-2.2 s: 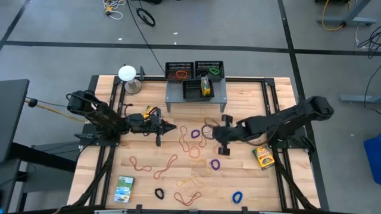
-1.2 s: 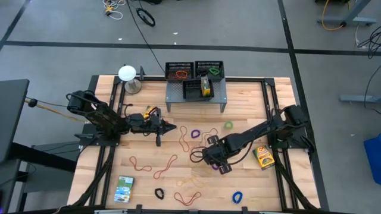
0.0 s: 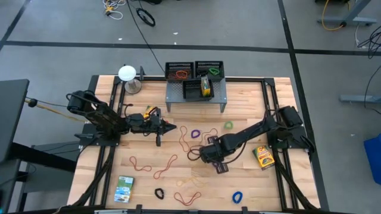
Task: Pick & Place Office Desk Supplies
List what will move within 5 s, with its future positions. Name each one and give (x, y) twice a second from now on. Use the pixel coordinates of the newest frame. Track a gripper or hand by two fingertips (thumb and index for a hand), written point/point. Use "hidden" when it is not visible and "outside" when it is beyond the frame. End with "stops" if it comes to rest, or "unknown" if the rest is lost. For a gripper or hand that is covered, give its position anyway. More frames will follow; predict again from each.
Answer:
purple hair tie: (217, 163) hidden hidden hidden hidden hidden hidden hidden hidden hidden (205, 73)
robot's right gripper: (213, 158)/(213, 158) (209, 143)/(210, 143) (212, 148)/(213, 142) (210, 157)/(209, 150) (211, 156)/(210, 151) (206, 153)/(206, 152) (209, 150)/(209, 150) (204, 121)/(204, 121) (210, 69)/(210, 69) (208, 69)/(208, 69) (206, 72)/(207, 70)

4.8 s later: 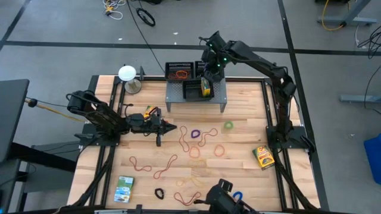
robot's left gripper: (177, 127)/(177, 127) (177, 127)/(177, 127) (177, 127)/(177, 127) (177, 127)/(177, 127) (177, 127)/(177, 127) (177, 127)/(177, 127) (179, 126)/(179, 126) (187, 136)/(187, 136) (168, 155)/(168, 158) (164, 167)/(165, 172) (161, 169)/(162, 173)
robot's right gripper: (206, 71)/(207, 71) (206, 72)/(208, 69) (213, 71)/(213, 71) (212, 94)/(212, 94) (214, 115)/(214, 115) (216, 119)/(216, 119) (214, 122)/(214, 122) (213, 132)/(213, 132) stops

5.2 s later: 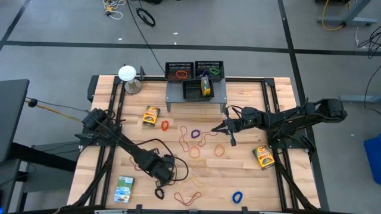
long red rubber band: (167, 168) (170, 135) (172, 101) (175, 68) (182, 71) (181, 72) (180, 72) (178, 72) (176, 72) stops
human hand: outside outside outside outside (149, 208)/(151, 202) (149, 204)/(149, 196) (148, 204)/(147, 198) (145, 208)/(144, 203) (143, 211)/(142, 207) outside outside
robot's left gripper: (161, 170)/(161, 171) (166, 152)/(166, 152) (164, 105)/(164, 106) (173, 67)/(173, 67) (181, 68)/(181, 68) (179, 68)/(179, 68) (179, 65)/(180, 69) (179, 63)/(180, 68) (175, 65)/(176, 68) (171, 64)/(172, 65) (167, 61)/(171, 67)

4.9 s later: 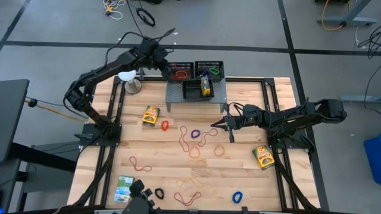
robot's left gripper: (168, 62)/(171, 66) (174, 67)/(178, 71) (169, 63)/(172, 64) (172, 62)/(176, 66) (180, 93)/(180, 93) (178, 114)/(178, 114) (178, 121)/(178, 121) (184, 123)/(184, 124) stops
robot's right gripper: (211, 126)/(211, 126) (211, 126)/(211, 126) (211, 126)/(211, 126) (211, 126)/(211, 126) (211, 126)/(211, 126) (210, 123)/(210, 123) (210, 128)/(210, 128) (216, 147)/(217, 145) (223, 161)/(221, 154) (204, 142)/(203, 134) (201, 134)/(200, 131)

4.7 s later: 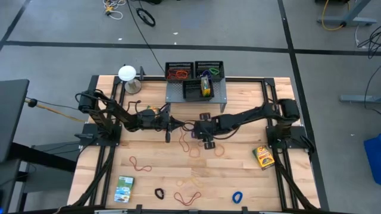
purple hair tie: (195, 134) hidden hidden hidden hidden hidden hidden hidden hidden (210, 72) (210, 72)
robot's right gripper: (201, 136)/(200, 129) (201, 131)/(201, 131) (221, 142)/(221, 142) (231, 145)/(231, 144) (227, 141)/(231, 137) (227, 140)/(229, 138) (224, 131)/(224, 131) (230, 71)/(230, 71) (217, 66)/(217, 66) (212, 67)/(214, 65) (218, 63)/(218, 63)

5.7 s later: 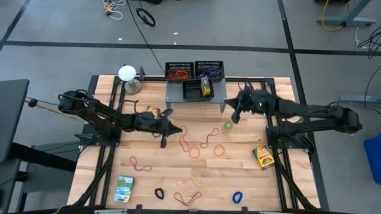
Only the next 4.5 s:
long red rubber band: (209, 137) (209, 137) (209, 137) (209, 137) (209, 137) (209, 137) (209, 137) (209, 137) (205, 142) (201, 146)
robot's left gripper: (183, 131)/(183, 131) (181, 147)/(180, 149) (179, 164)/(178, 168) (180, 167)/(180, 172) (179, 169)/(179, 175) (179, 168)/(179, 174) (179, 167)/(179, 168) (179, 162)/(179, 162) (182, 155)/(182, 155) (187, 145)/(188, 151)
robot's right gripper: (224, 101)/(224, 101) (218, 121)/(218, 121) (214, 124)/(214, 123) (215, 133)/(215, 133) (211, 147)/(211, 146) (209, 152)/(209, 147) (209, 143)/(209, 137) (210, 137)/(210, 132) (208, 138)/(208, 138) (202, 142)/(202, 142)

